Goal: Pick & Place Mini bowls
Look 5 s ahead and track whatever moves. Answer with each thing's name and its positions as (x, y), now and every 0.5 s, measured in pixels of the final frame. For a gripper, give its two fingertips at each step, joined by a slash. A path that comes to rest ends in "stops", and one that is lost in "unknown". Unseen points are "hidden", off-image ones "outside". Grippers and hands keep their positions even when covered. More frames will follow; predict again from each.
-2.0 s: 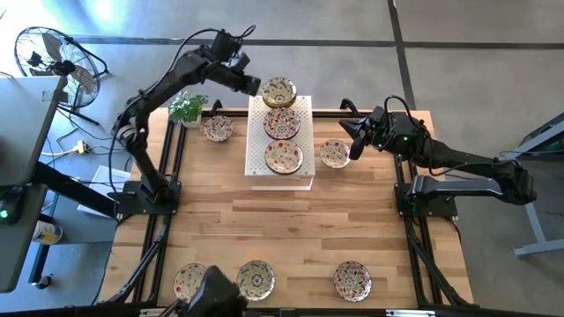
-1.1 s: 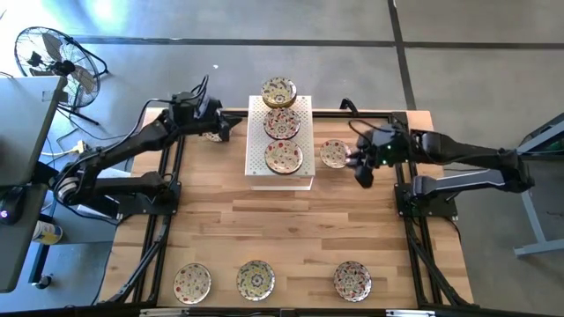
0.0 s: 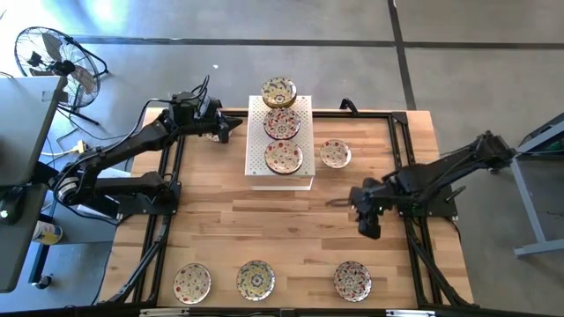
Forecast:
red and blue floral mini bowl: (352, 281) (352, 281) (352, 281) (352, 282) (352, 283) (344, 268) (316, 141) (282, 111) (281, 115) (281, 119) (280, 122)
robot's right gripper: (356, 221)/(357, 214) (349, 266)/(348, 256) (346, 270)/(345, 262) (350, 270)/(349, 260) (352, 273)/(350, 266) (343, 259)/(343, 259) (323, 142)/(323, 142) (293, 111)/(294, 111) (295, 113)/(296, 113) (291, 118)/(293, 117) (289, 113)/(295, 112)

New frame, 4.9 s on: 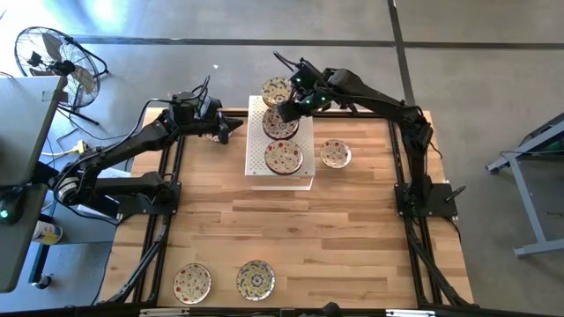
cream mini bowl with red flowers: (192, 284) (192, 284) (192, 284) (192, 284) (192, 284) (192, 284) (192, 284) (192, 284) (191, 284) (196, 275) (234, 213)
robot's left gripper: (243, 122)/(243, 122) (244, 125)/(244, 125) (244, 125)/(244, 125) (244, 128)/(244, 128) (244, 161)/(244, 161) (219, 216)/(219, 217) (196, 247)/(193, 255) (203, 258)/(200, 267) (204, 270)/(203, 275) (201, 260)/(201, 260) (229, 208)/(229, 208)
robot's right gripper: (289, 116)/(294, 115) (291, 105)/(294, 102) (268, 121)/(268, 121) (292, 138)/(292, 138) (343, 135)/(343, 135) (344, 139)/(344, 139) stops

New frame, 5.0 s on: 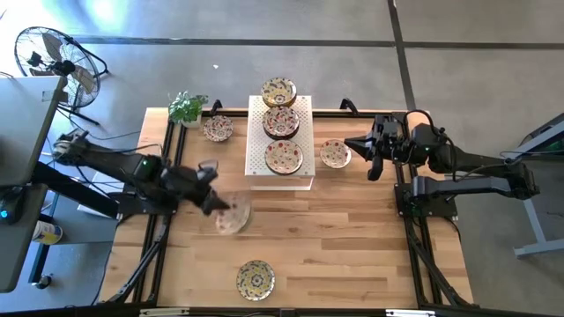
cream mini bowl with red flowers: (234, 213) (255, 157) (274, 118) (280, 140) (285, 142) (285, 145) (285, 148) (285, 151) stops
robot's left gripper: (229, 208)/(229, 208) (241, 152)/(241, 152) (263, 120)/(264, 119) (264, 145)/(265, 145) (268, 146)/(268, 146) (267, 150)/(267, 150) stops

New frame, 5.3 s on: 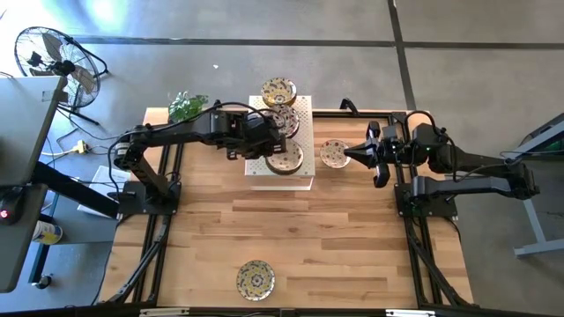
cream mini bowl with red flowers: (335, 153) (335, 153) (335, 153) (335, 153) (335, 153) (335, 153) (335, 153) (337, 153) (339, 152) (335, 139) (321, 131)
robot's left gripper: (265, 152)/(270, 151) (260, 140)/(266, 141) (270, 131)/(270, 131) (259, 138)/(259, 138) (236, 128)/(236, 128) (229, 125)/(229, 125) (222, 126)/(222, 126) (222, 124)/(222, 124) stops
robot's right gripper: (344, 152)/(344, 152) (344, 153)/(344, 153) (343, 150)/(343, 150) (337, 146)/(338, 145) (346, 160)/(353, 152) (337, 178)/(338, 164) (342, 154)/(351, 148) (341, 154)/(348, 153) (342, 158)/(343, 158) (363, 136)/(363, 136) (320, 134)/(320, 134)

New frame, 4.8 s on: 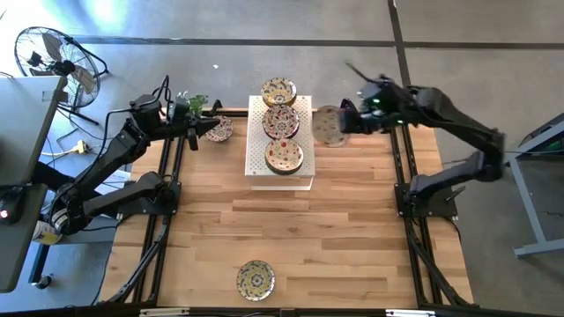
cream mini bowl with red flowers: (331, 126) (306, 139) (286, 149) (285, 151) stops
robot's left gripper: (220, 121)/(220, 121) (220, 121)/(220, 121) (220, 121)/(220, 121) (220, 121)/(220, 121) (220, 122)/(220, 122) (220, 122)/(220, 122) (220, 122)/(220, 122) (221, 123)/(221, 123) (209, 127)/(209, 127) (207, 135)/(212, 134) (196, 129)/(203, 125)
robot's right gripper: (344, 128)/(344, 128) (300, 145)/(300, 145) (300, 143)/(300, 143) (298, 145)/(298, 145) (297, 145)/(300, 144) (294, 146)/(297, 145) (294, 146)/(297, 145) (295, 134)/(302, 131) (297, 129)/(297, 128) (319, 121)/(319, 121) (328, 120)/(328, 120)

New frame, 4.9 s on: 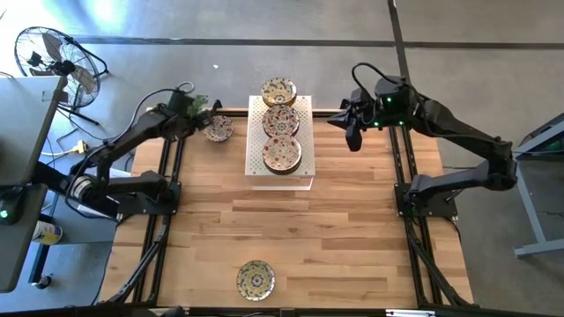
red and blue floral mini bowl: (218, 129) (218, 129) (218, 129) (217, 129) (218, 130) (221, 136) (223, 147) (223, 150) (222, 150) (219, 150) (210, 138)
robot's left gripper: (196, 129)/(204, 126) (198, 132)/(205, 128) (200, 137)/(208, 134) (202, 139)/(209, 136) (204, 138)/(207, 137) (205, 137)/(205, 137) (209, 150)/(210, 150) (208, 152)/(213, 151) (209, 152)/(216, 151) (209, 154)/(209, 154) (196, 139)/(197, 140)

